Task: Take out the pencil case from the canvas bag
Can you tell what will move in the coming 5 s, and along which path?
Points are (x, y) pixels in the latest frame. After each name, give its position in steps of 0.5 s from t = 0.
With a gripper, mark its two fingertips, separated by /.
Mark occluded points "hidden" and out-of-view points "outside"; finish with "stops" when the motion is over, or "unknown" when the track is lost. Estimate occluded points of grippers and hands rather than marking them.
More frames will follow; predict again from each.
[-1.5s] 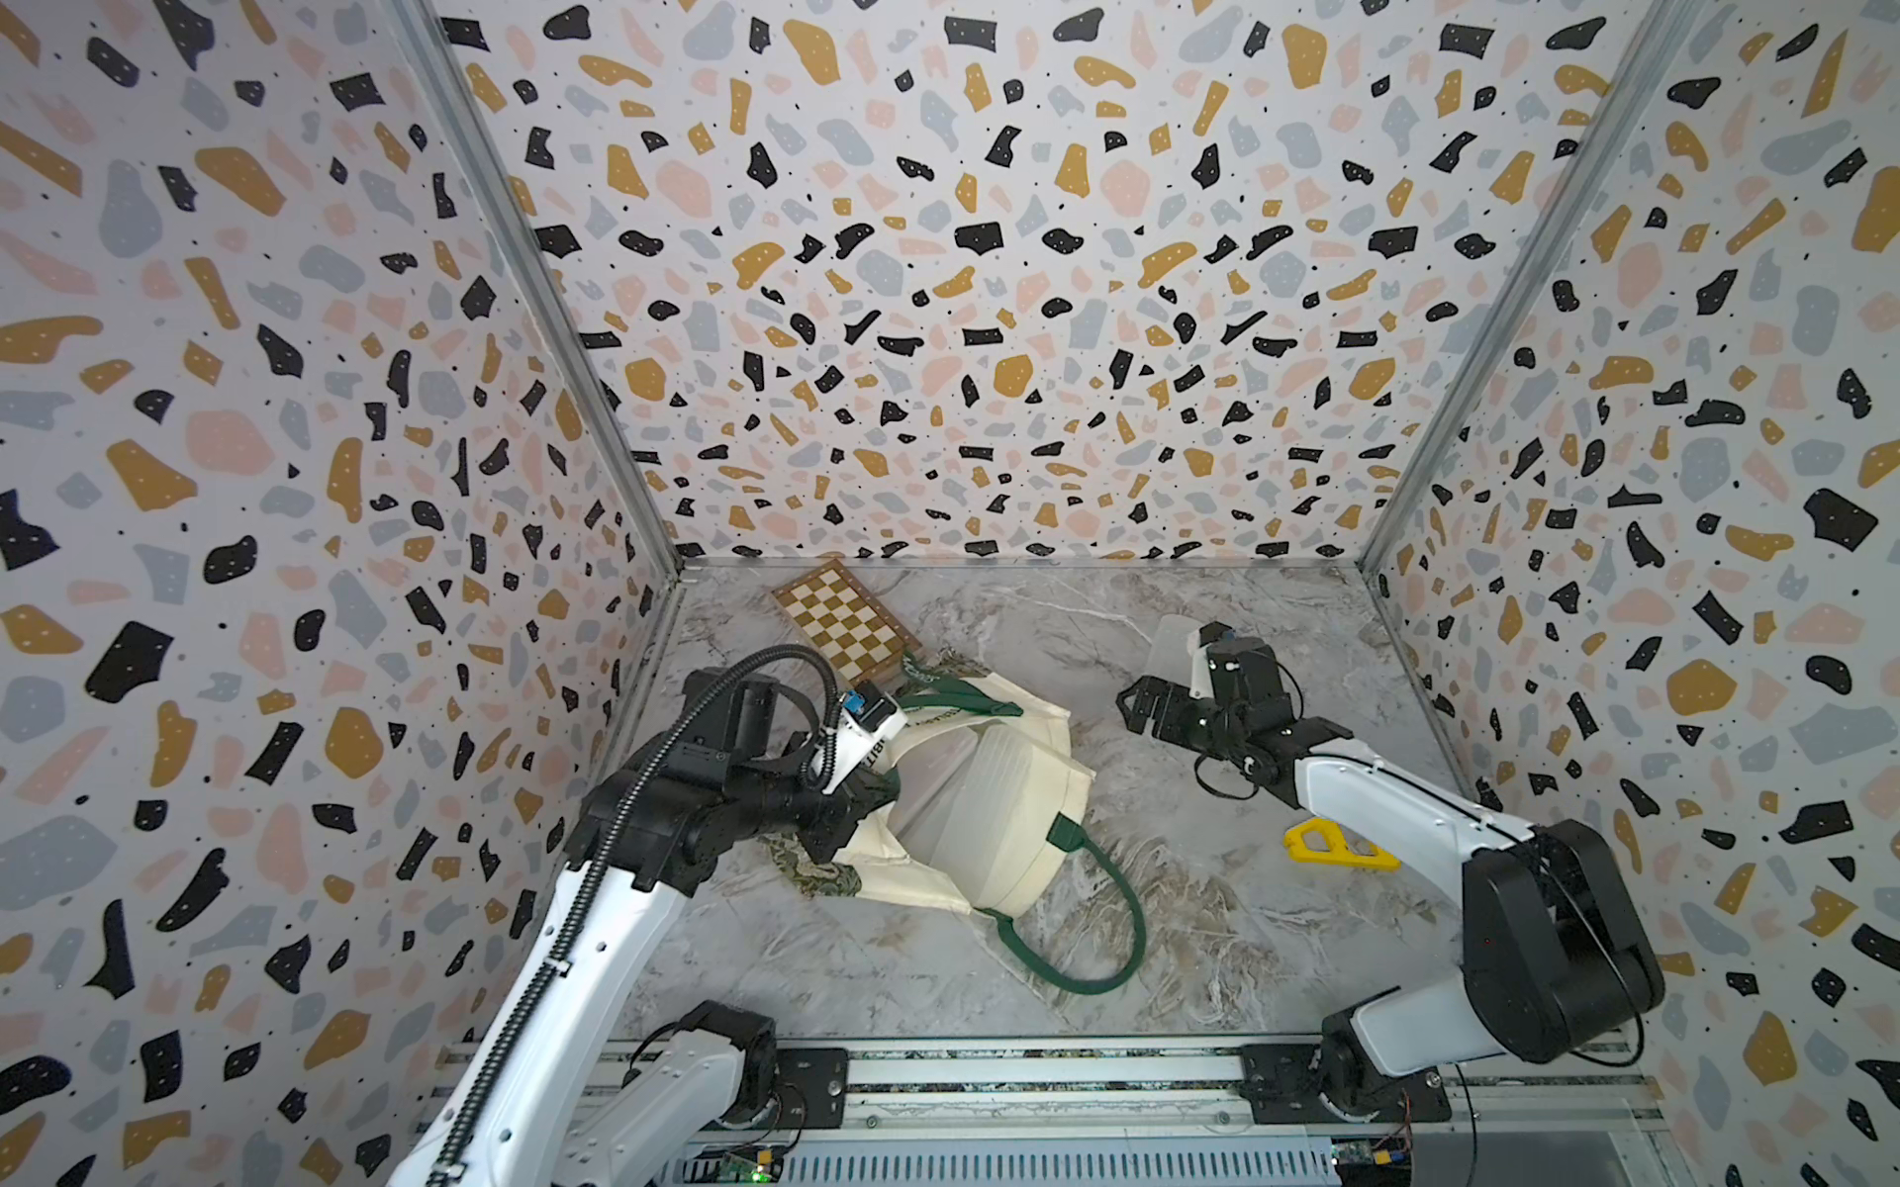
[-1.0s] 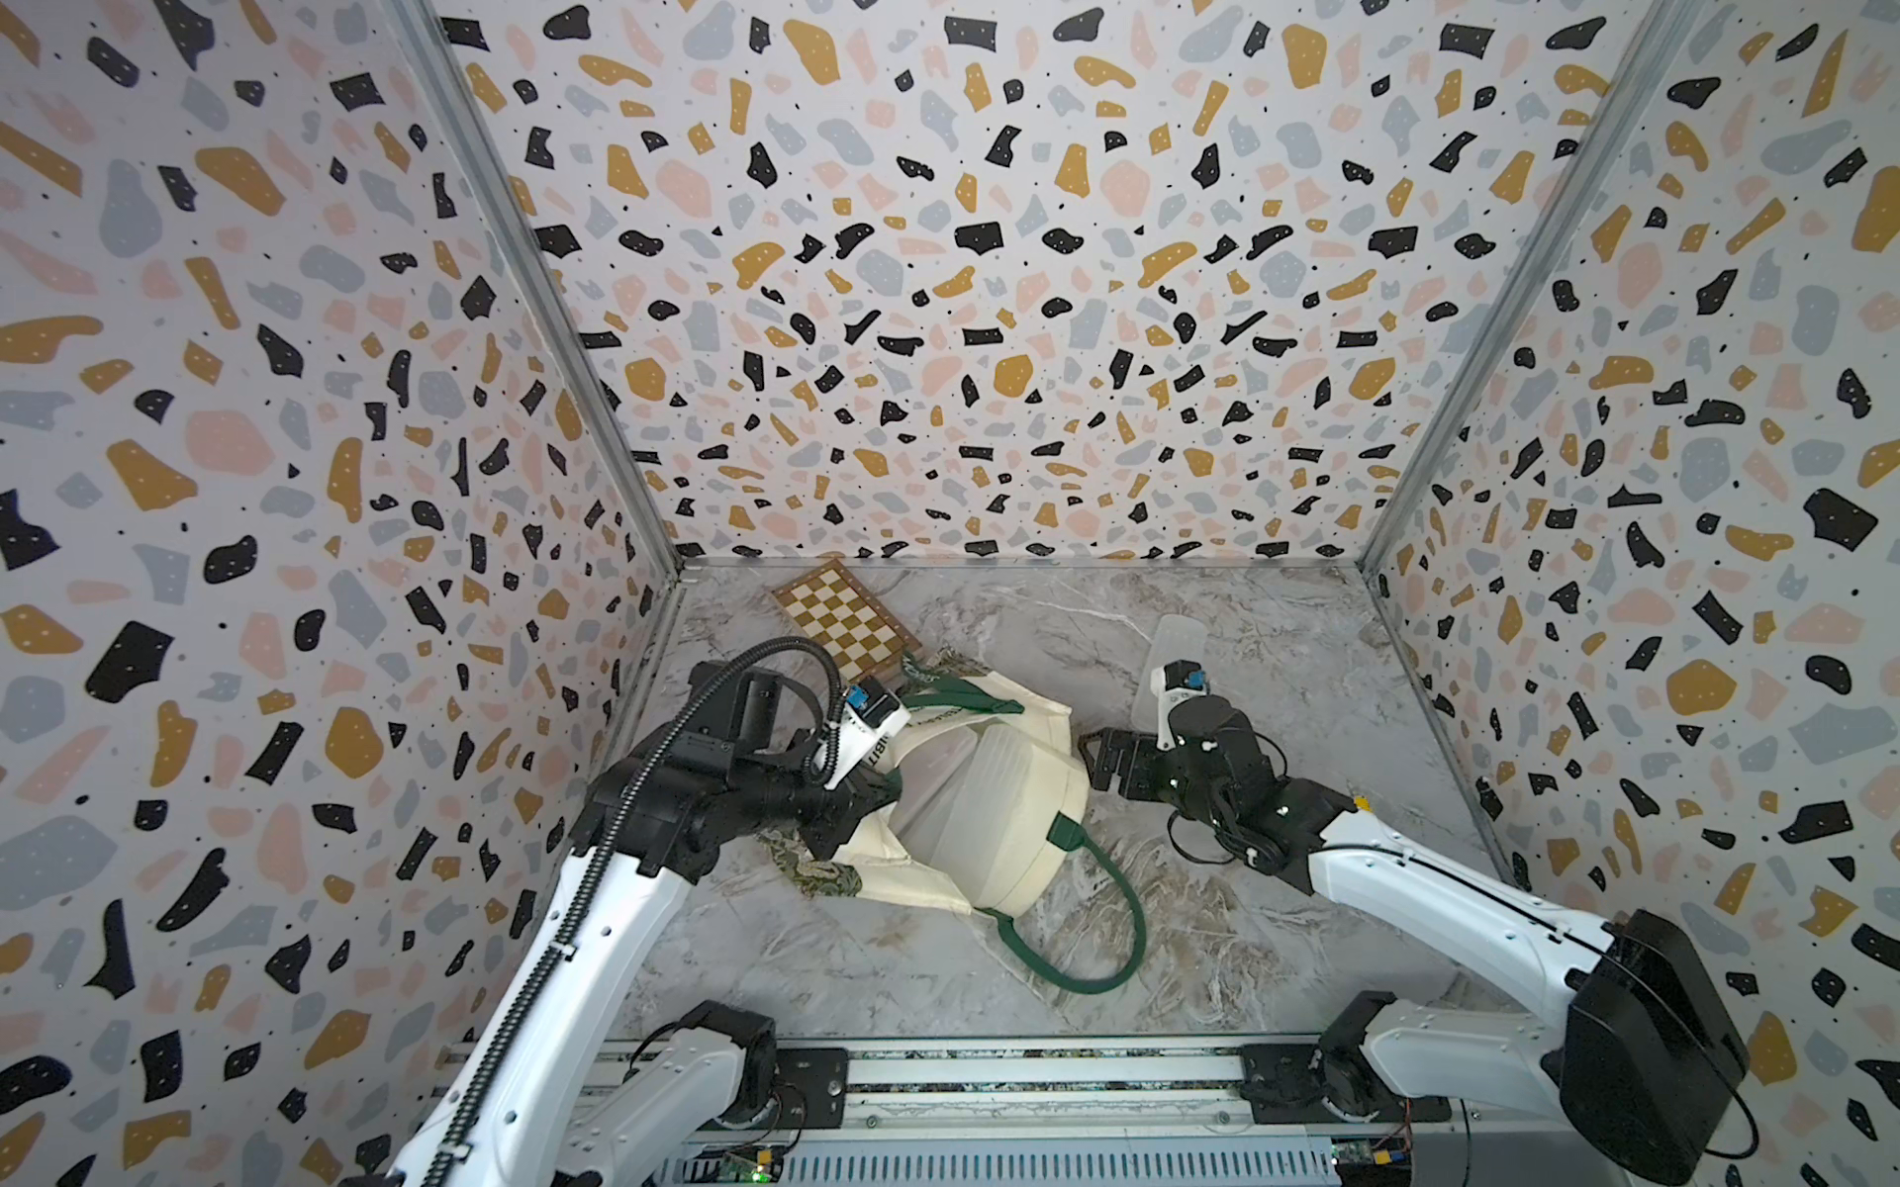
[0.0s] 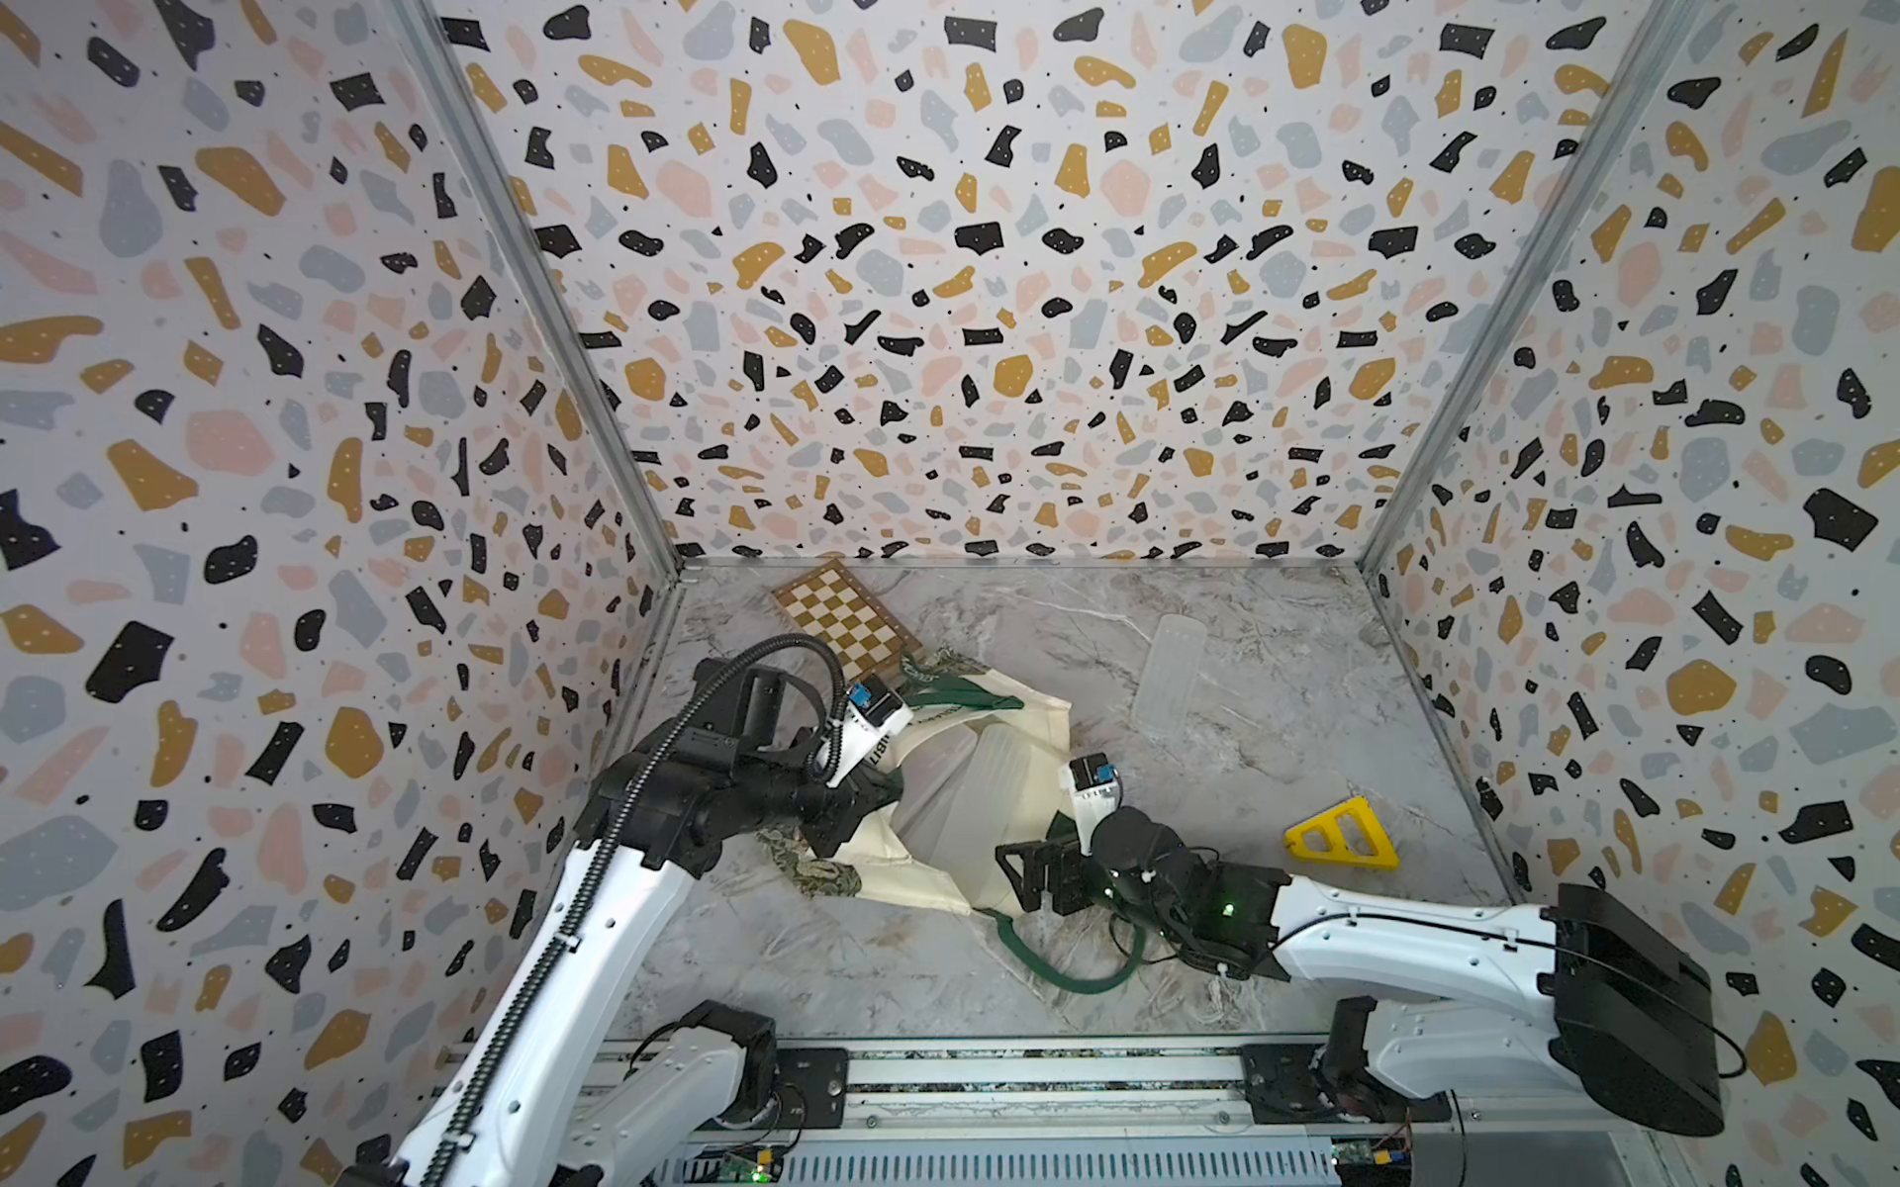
translucent white pencil case: (977, 813) (977, 812) (977, 810) (978, 804) (977, 804) (977, 805) (977, 807) (975, 805) (977, 805) (992, 806) (1021, 802)
robot's right gripper: (999, 851)/(1063, 831) (979, 863)/(1043, 850) (977, 838)/(1040, 839) (938, 818)/(1003, 823) (931, 815)/(996, 825) (940, 802)/(1005, 814) (943, 814)/(1009, 830) (943, 810)/(1007, 831) (940, 802)/(988, 823) (959, 814)/(1013, 825) (981, 804)/(1036, 806)

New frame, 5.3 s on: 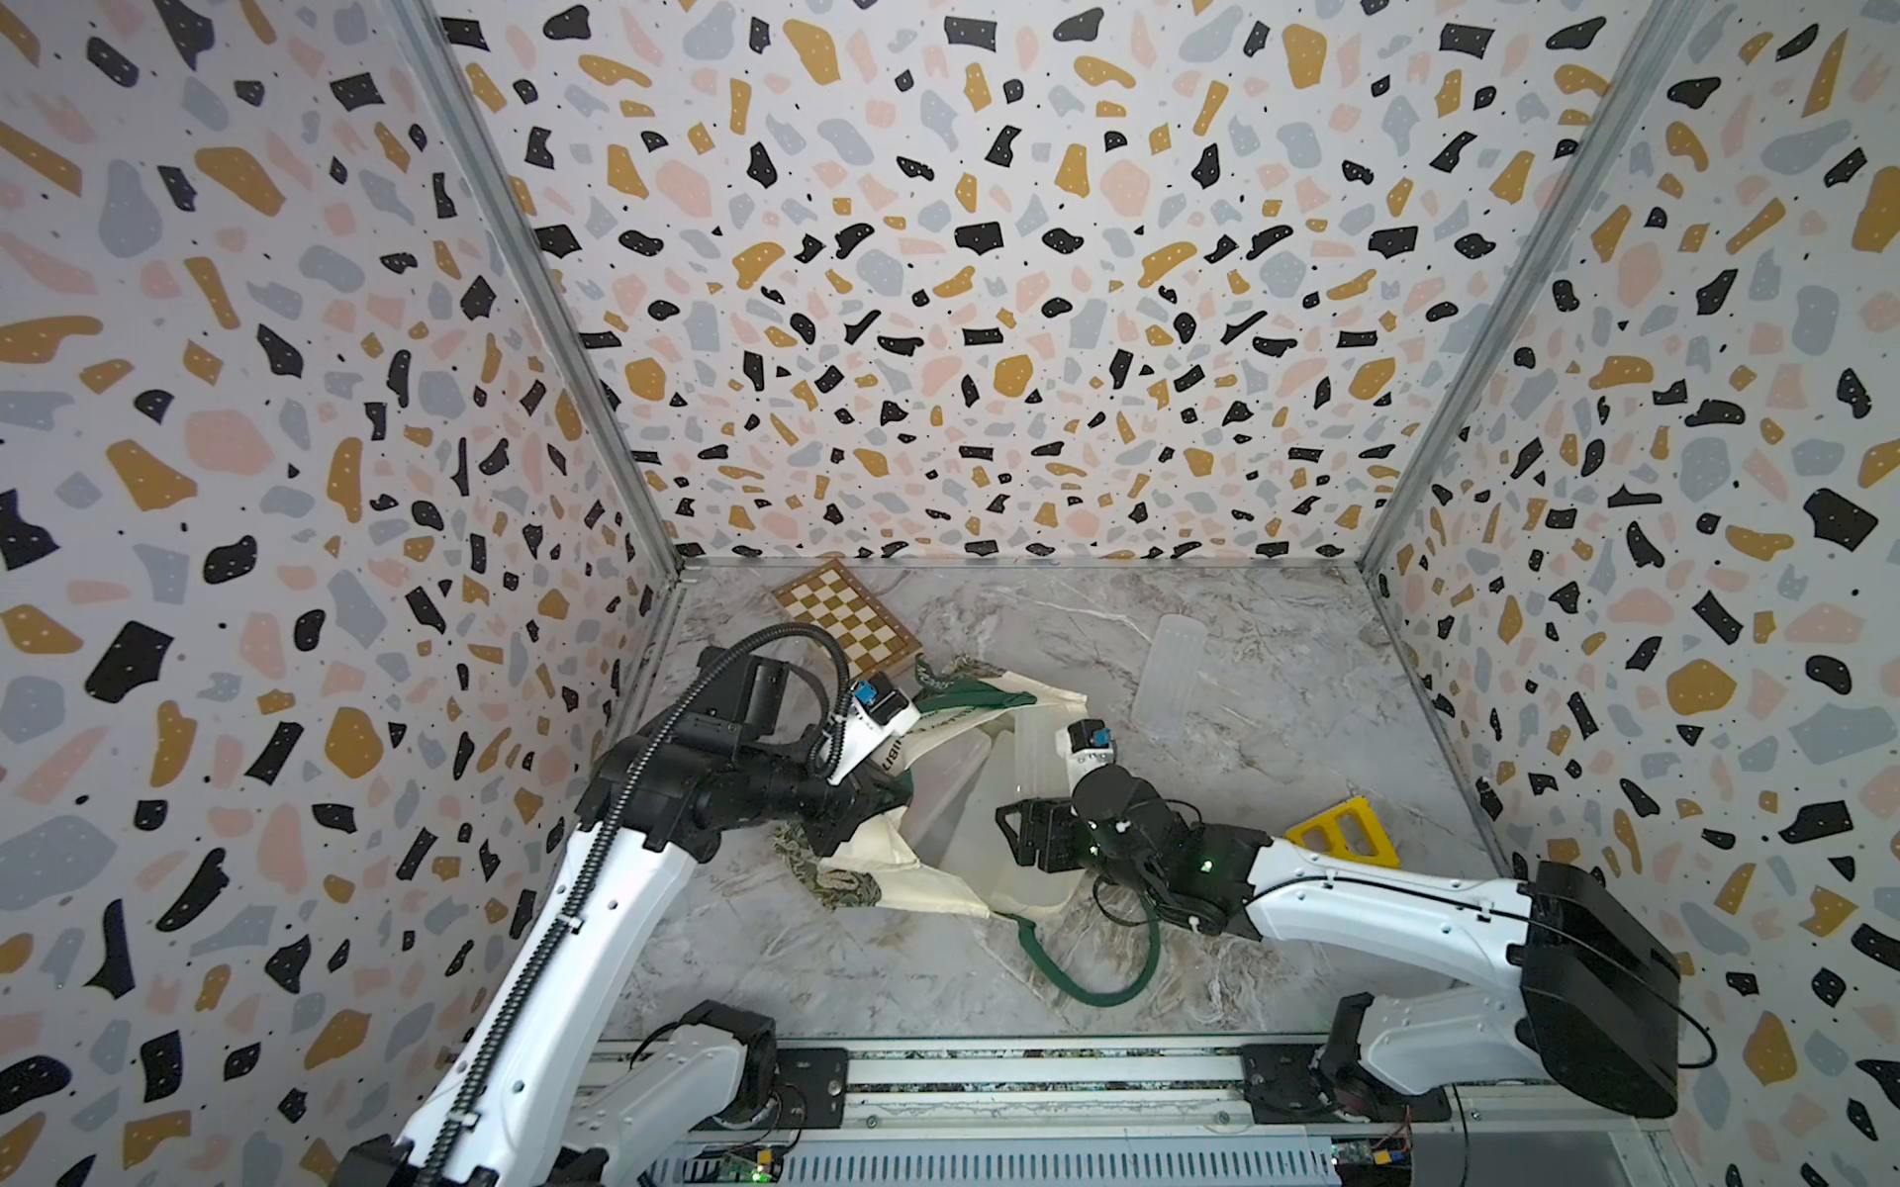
translucent white pencil case: (1042, 798) (1072, 789) (1104, 760) (1131, 715) (1191, 683) (1236, 655) stops
robot's right gripper: (1000, 812)/(1053, 808) (1025, 799)/(1075, 795) (1058, 770)/(1106, 770) (1084, 727)/(1131, 733) (1147, 685)/(1196, 702) (1197, 652)/(1247, 674) (1223, 637)/(1272, 661) (1233, 641)/(1283, 663) (1228, 637)/(1276, 657) stops

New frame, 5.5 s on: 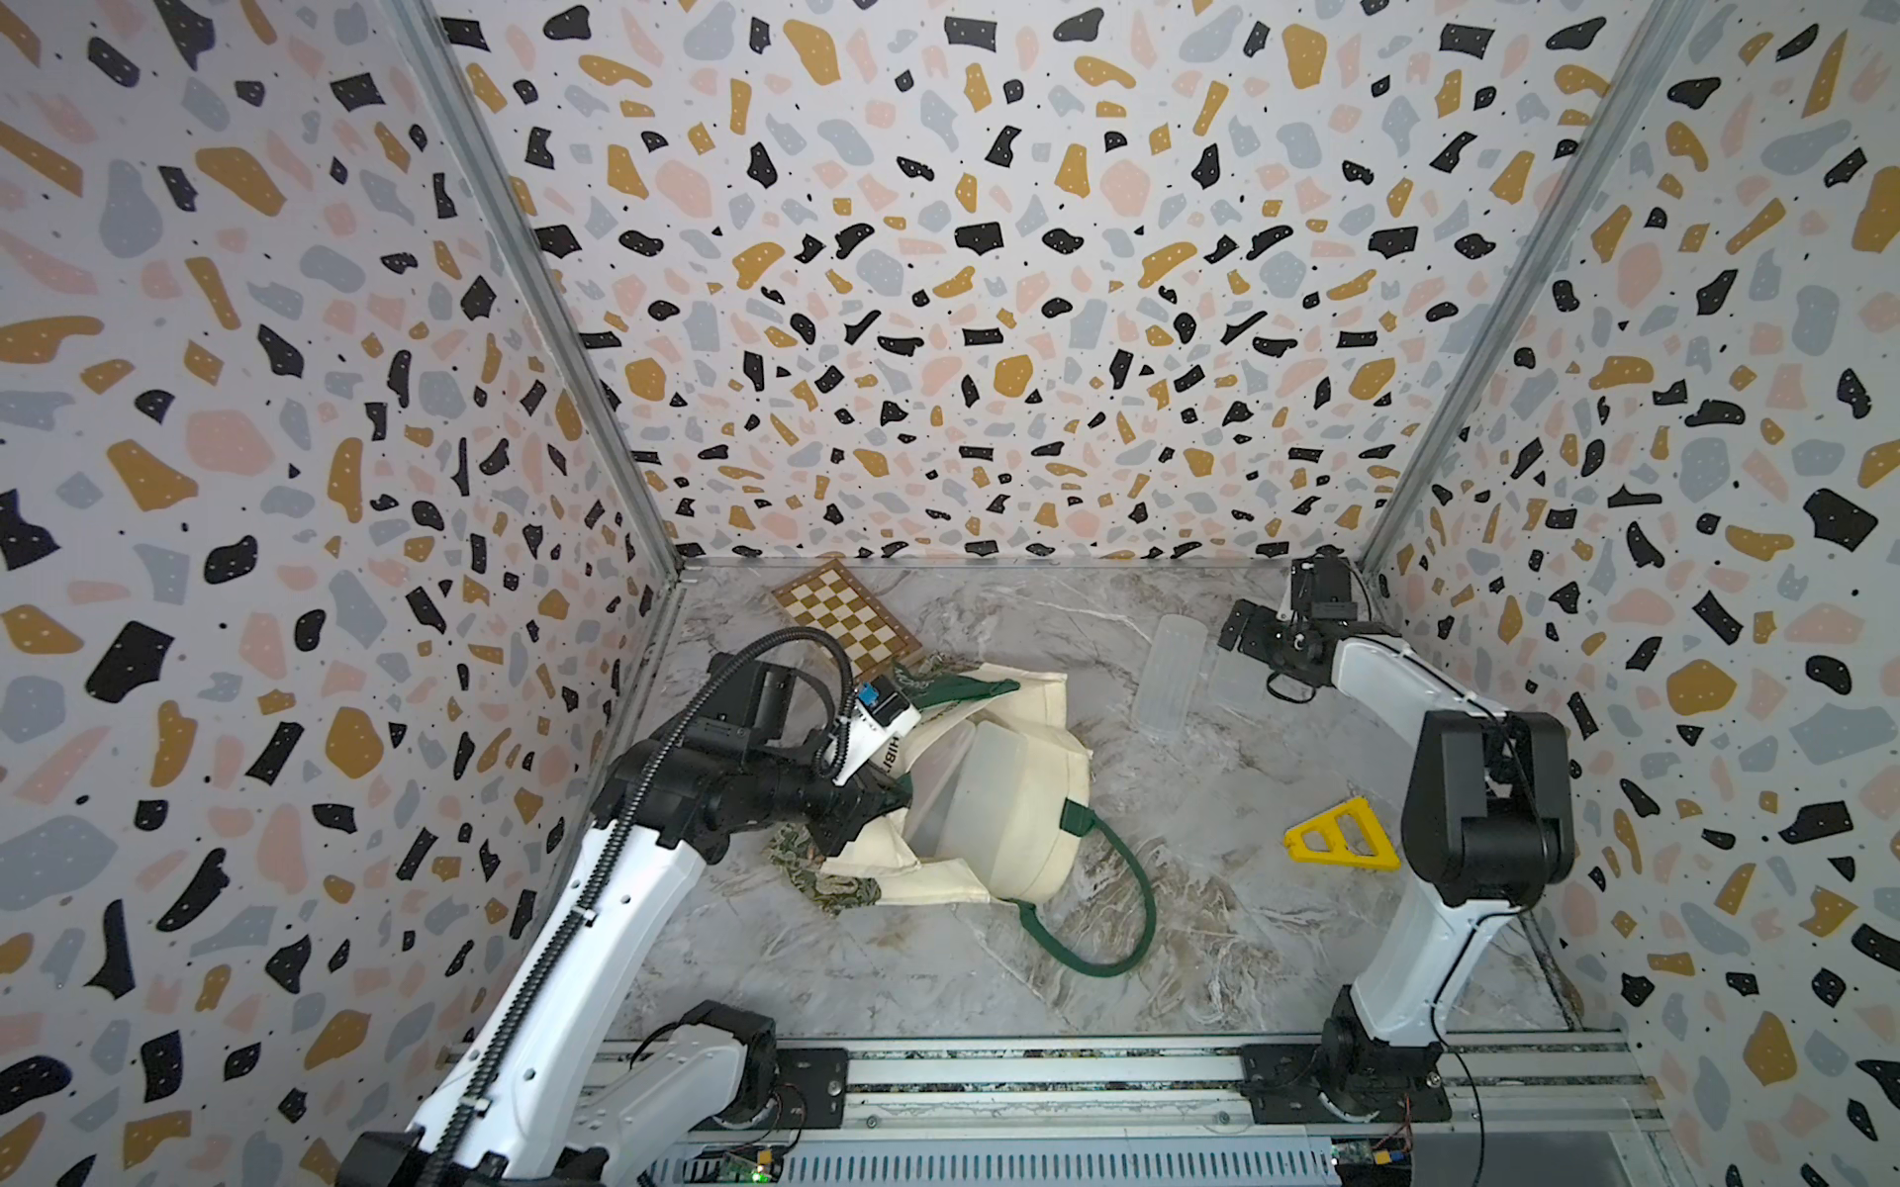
robot's right gripper: (1224, 628)/(1284, 655) (1210, 675)/(1272, 703) (1094, 734)/(1158, 737) (1040, 787)/(1104, 770) (1025, 829)/(1086, 801) (977, 903)/(1036, 859) (926, 952)/(982, 899) (981, 866)/(1038, 835) (1000, 849)/(1065, 847) (996, 838)/(1060, 846) (950, 838)/(1017, 847)

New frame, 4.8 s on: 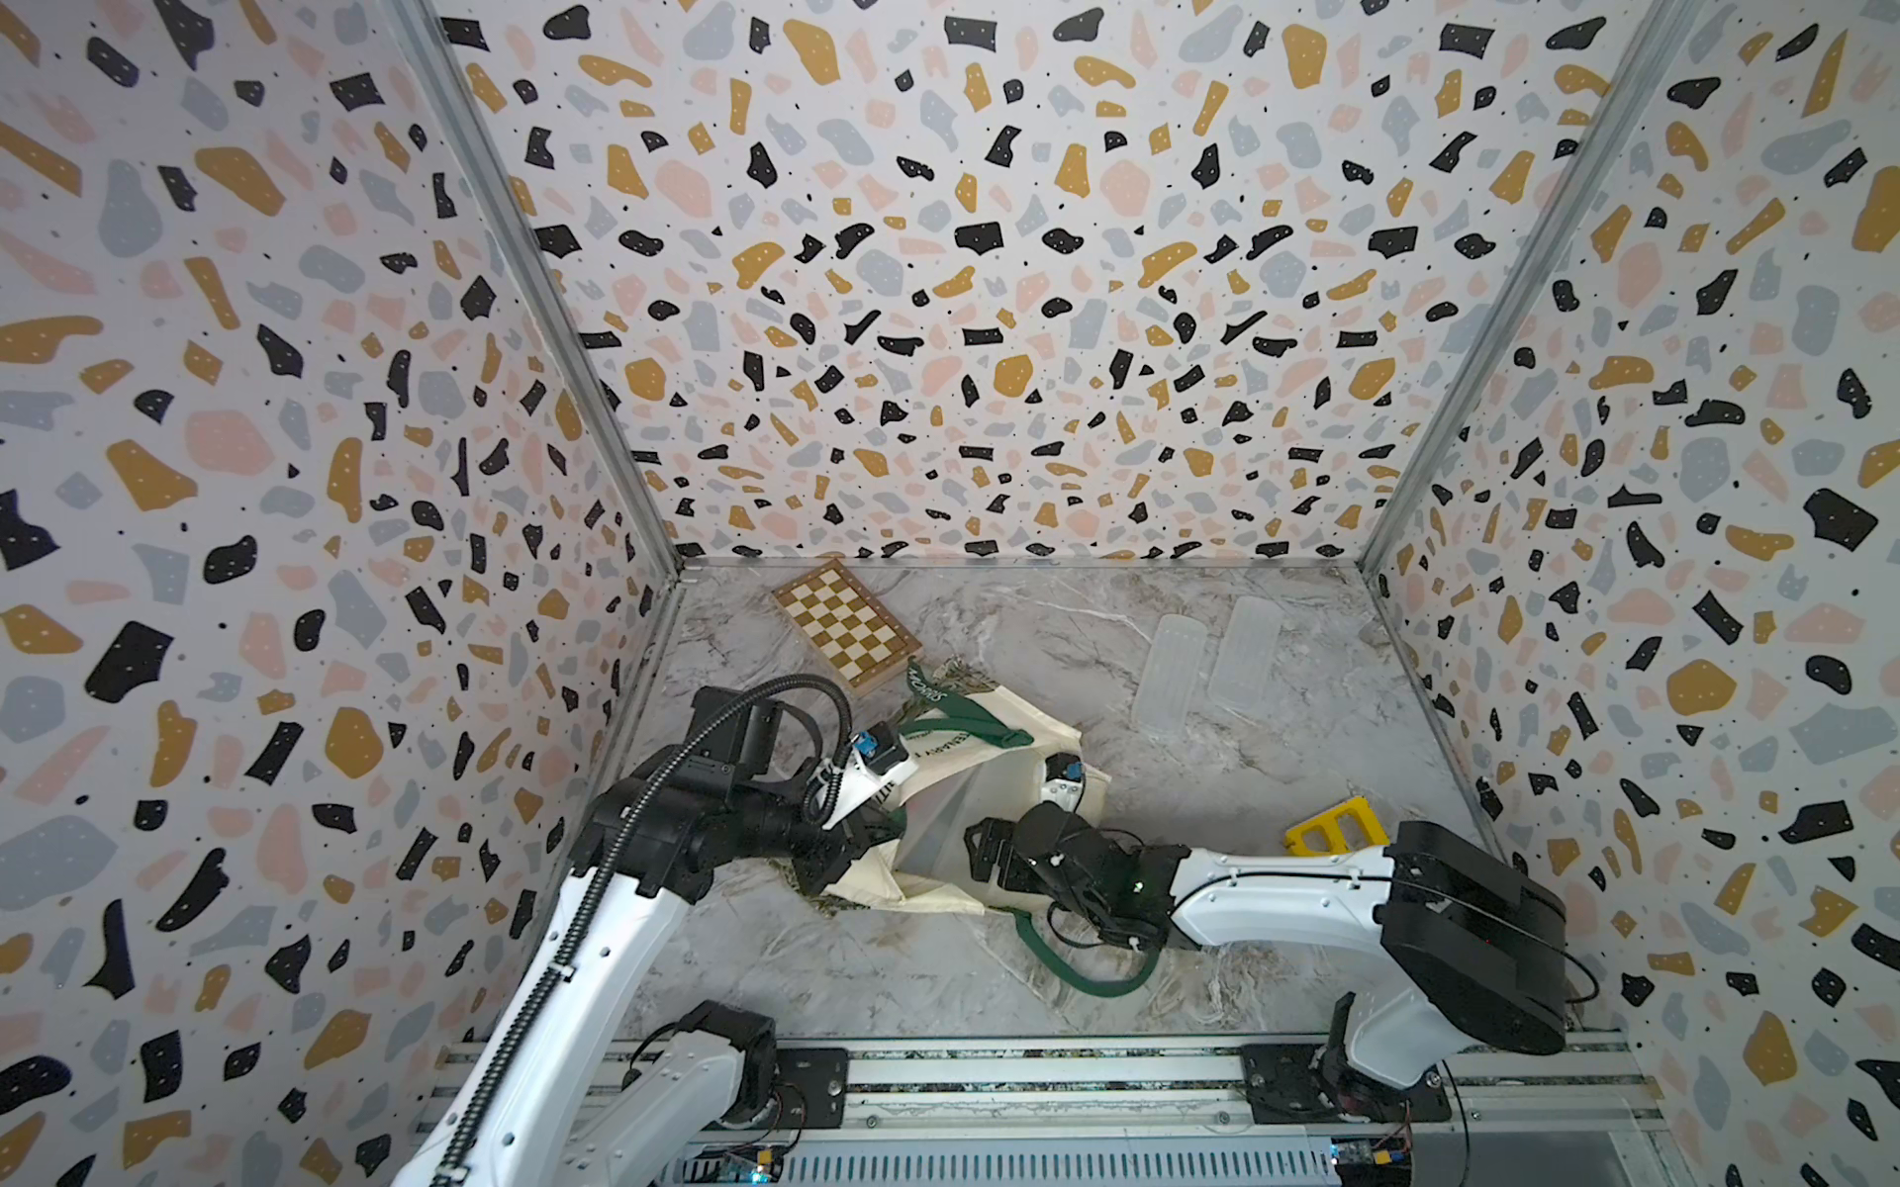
translucent white pencil case: (974, 816) (973, 817) (970, 819) (964, 815) (967, 808) (994, 802) (1009, 796) (1020, 786) (1043, 776) (1065, 768) (1096, 751)
robot's right gripper: (968, 835)/(1035, 844) (949, 839)/(1016, 852) (942, 830)/(1006, 846) (933, 815)/(993, 832) (939, 812)/(984, 824) (985, 831)/(1032, 835) (989, 832)/(1036, 830) (997, 829)/(1043, 820) (1018, 831)/(1061, 820) (1039, 815)/(1082, 806) (1066, 793)/(1110, 790)

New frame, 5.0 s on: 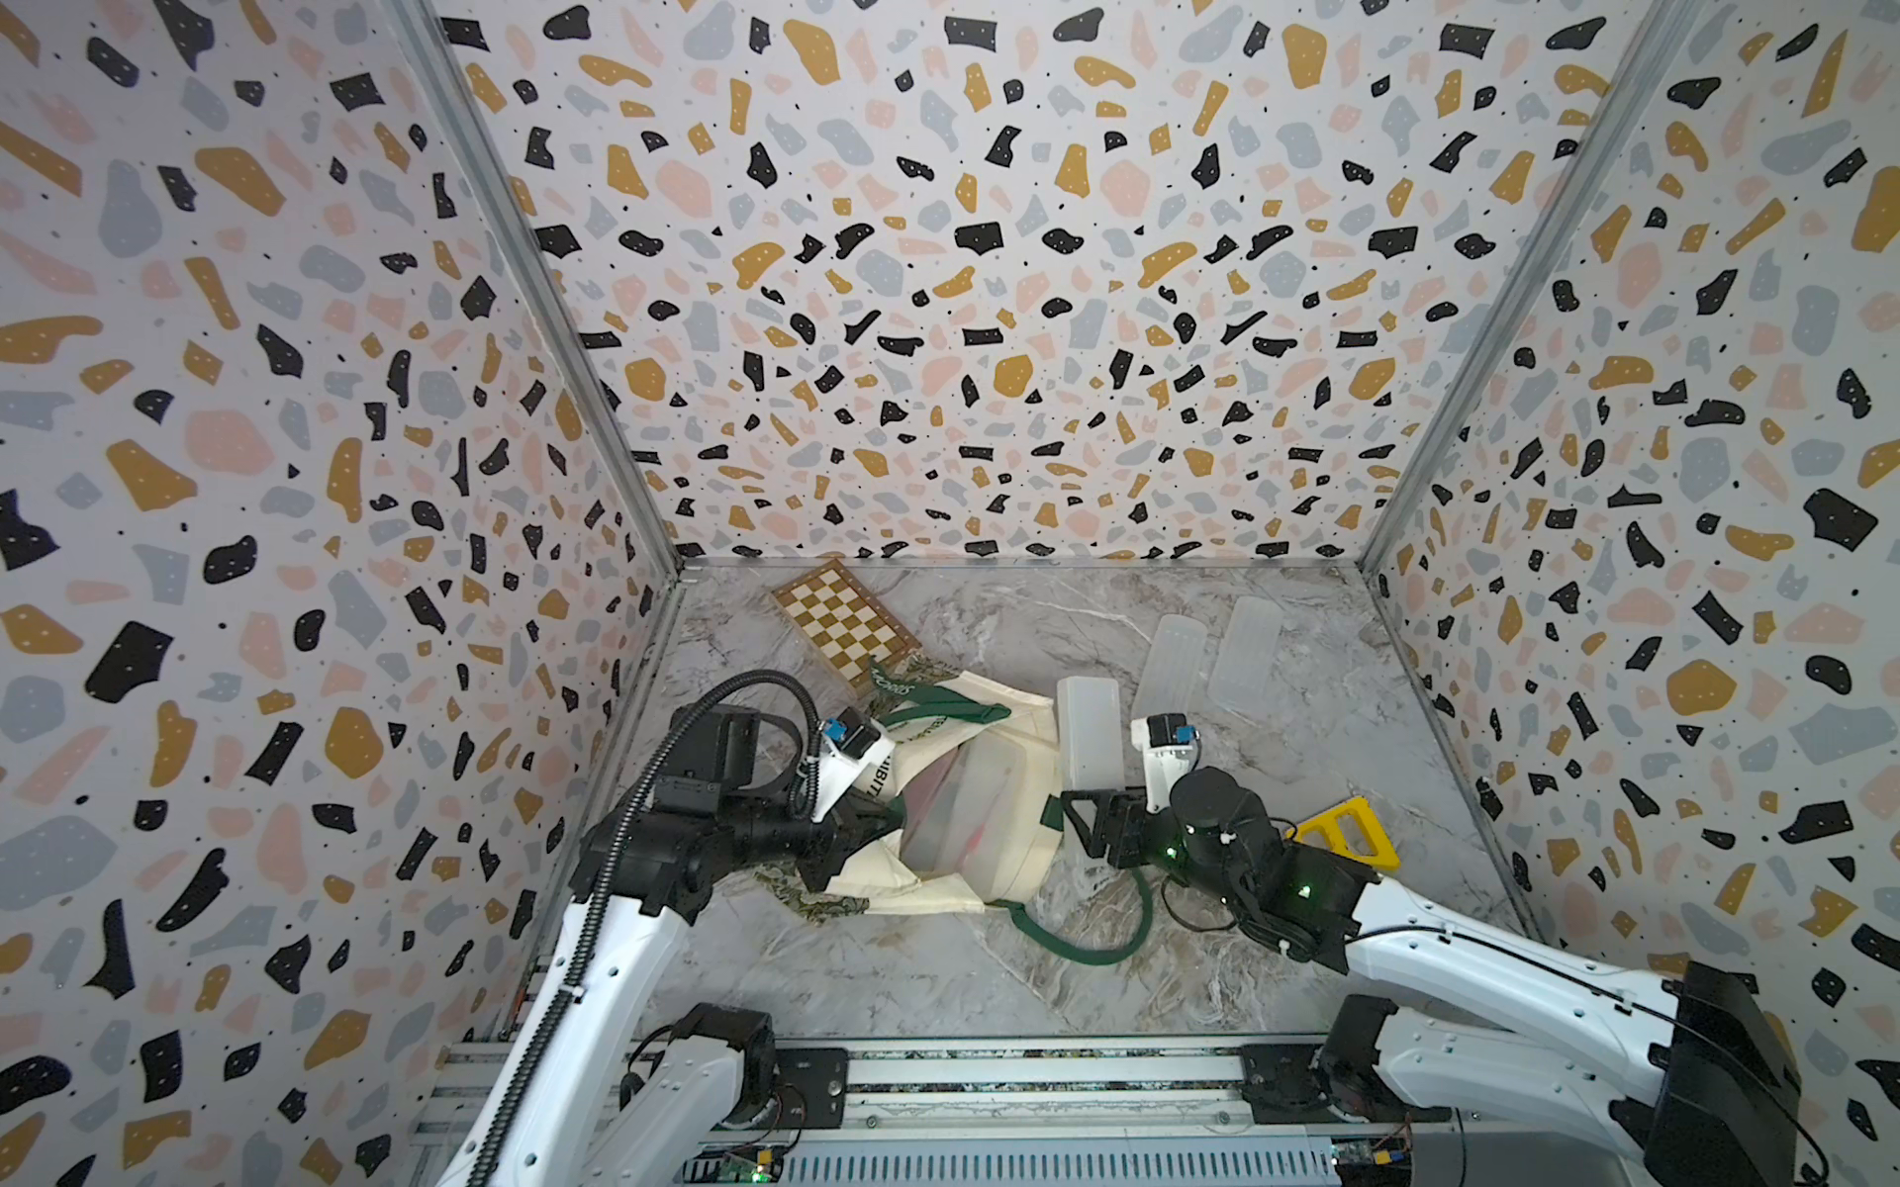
translucent white pencil case: (1092, 754) (1141, 711) (1190, 677) (1238, 653) (1278, 656) (1290, 677) (1301, 699) (1306, 710) stops
robot's right gripper: (1064, 796)/(1108, 793) (1102, 743)/(1146, 748) (1150, 700)/(1193, 713) (1201, 667)/(1243, 687) (1246, 662)/(1286, 689) (1271, 673)/(1311, 702) (1281, 694)/(1322, 723) (1284, 701)/(1328, 729) (1280, 706)/(1327, 736) (1276, 698)/(1336, 737) (1272, 673)/(1335, 712)

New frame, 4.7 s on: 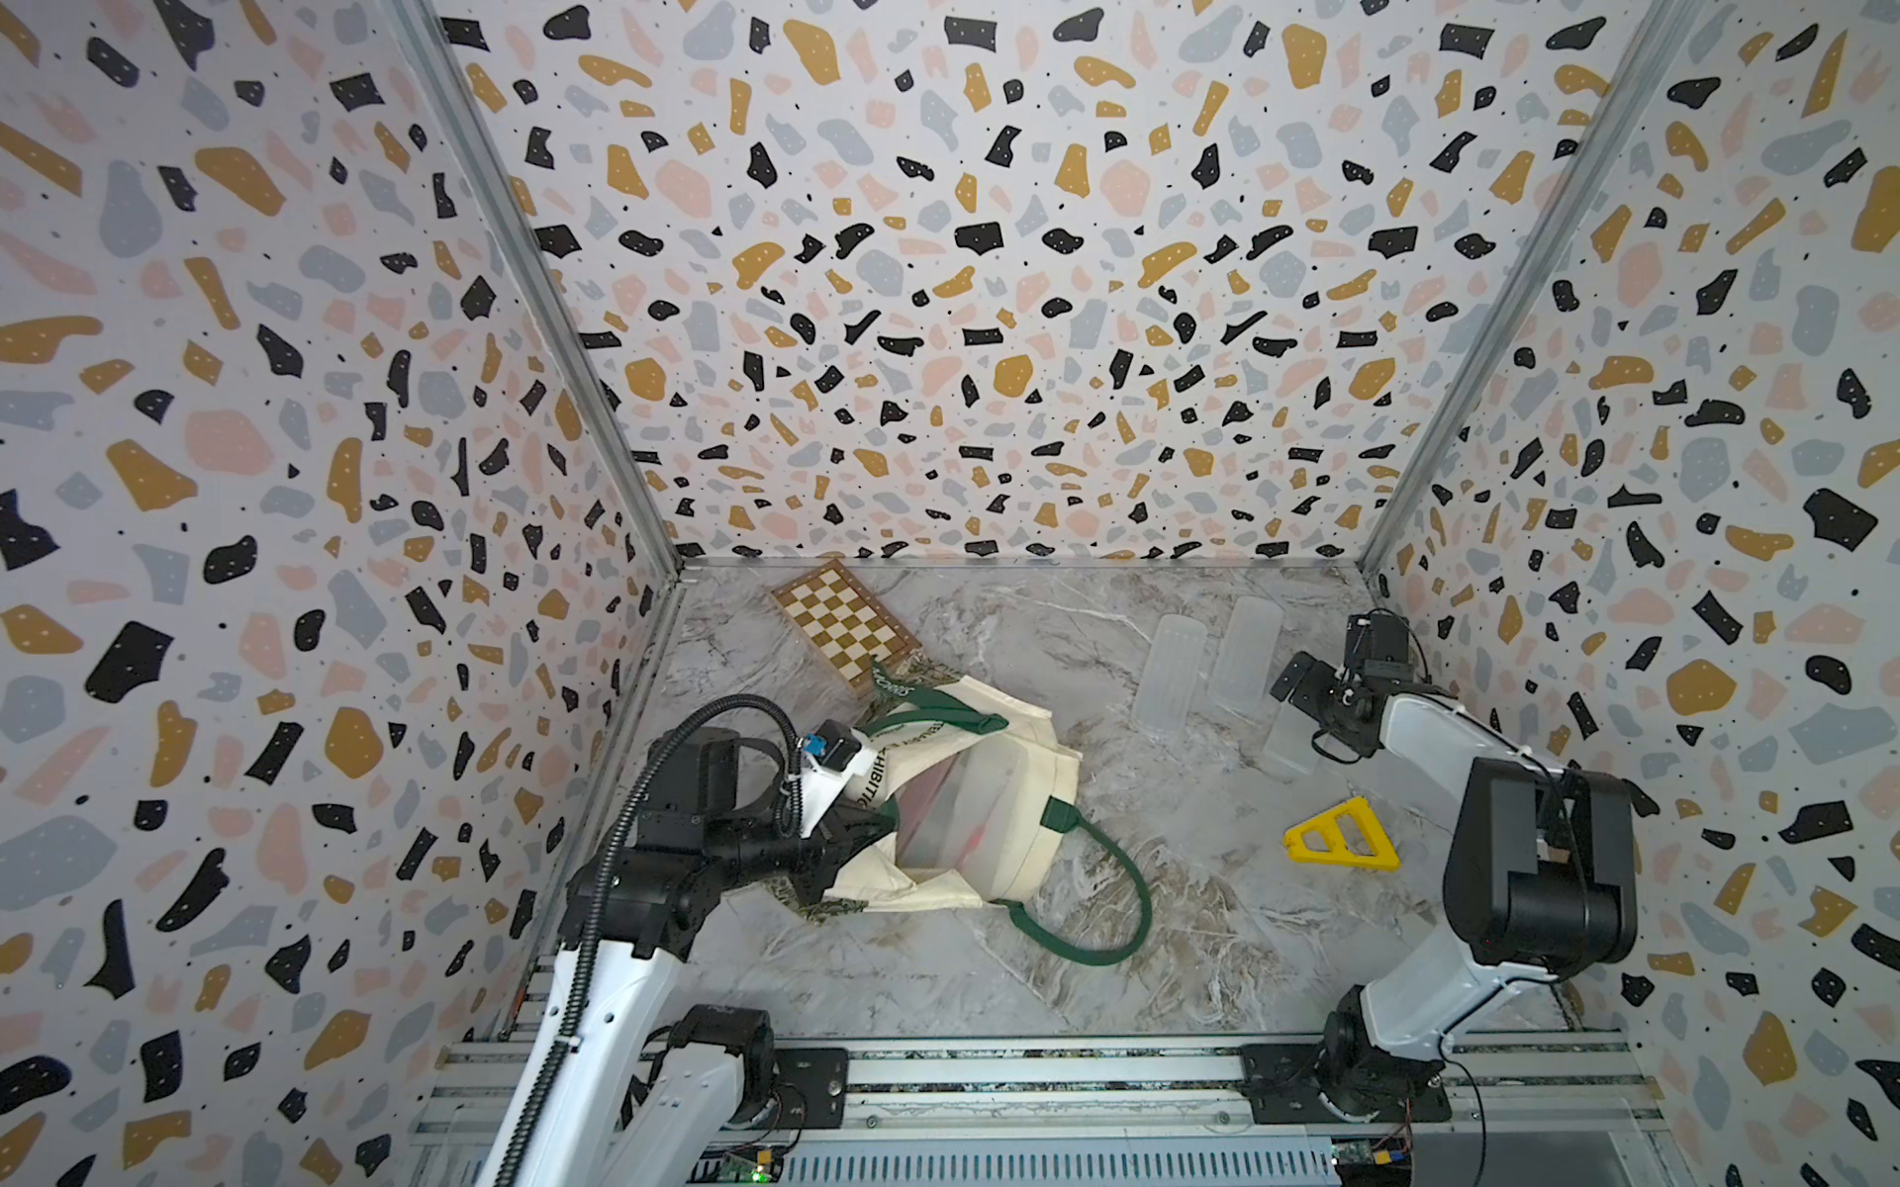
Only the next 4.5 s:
robot's right gripper: (1282, 682)/(1341, 723) (1251, 674)/(1315, 711) (1205, 700)/(1272, 727) (1148, 753)/(1216, 770) (1077, 820)/(1150, 819) (1023, 831)/(1099, 822) (1002, 824)/(1076, 812) (983, 844)/(1054, 834) (971, 857)/(1041, 852) (978, 833)/(1046, 840)

